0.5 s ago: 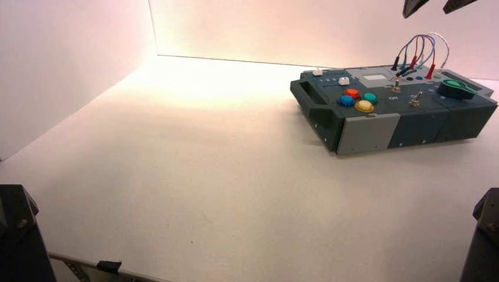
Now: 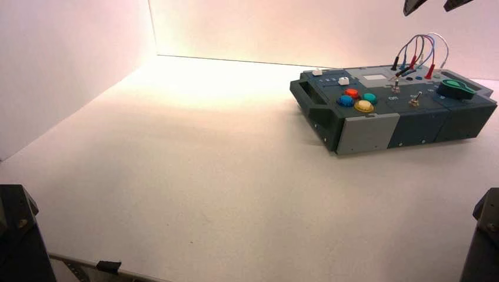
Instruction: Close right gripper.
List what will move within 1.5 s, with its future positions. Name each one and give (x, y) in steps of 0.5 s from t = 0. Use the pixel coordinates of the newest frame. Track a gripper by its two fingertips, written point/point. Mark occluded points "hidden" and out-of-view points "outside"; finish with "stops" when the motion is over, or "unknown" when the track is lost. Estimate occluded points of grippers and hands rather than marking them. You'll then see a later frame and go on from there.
robot's right gripper: (396, 6)/(464, 2) (396, 7)/(464, 2) (396, 7)/(464, 3) (419, 10)/(446, 8)

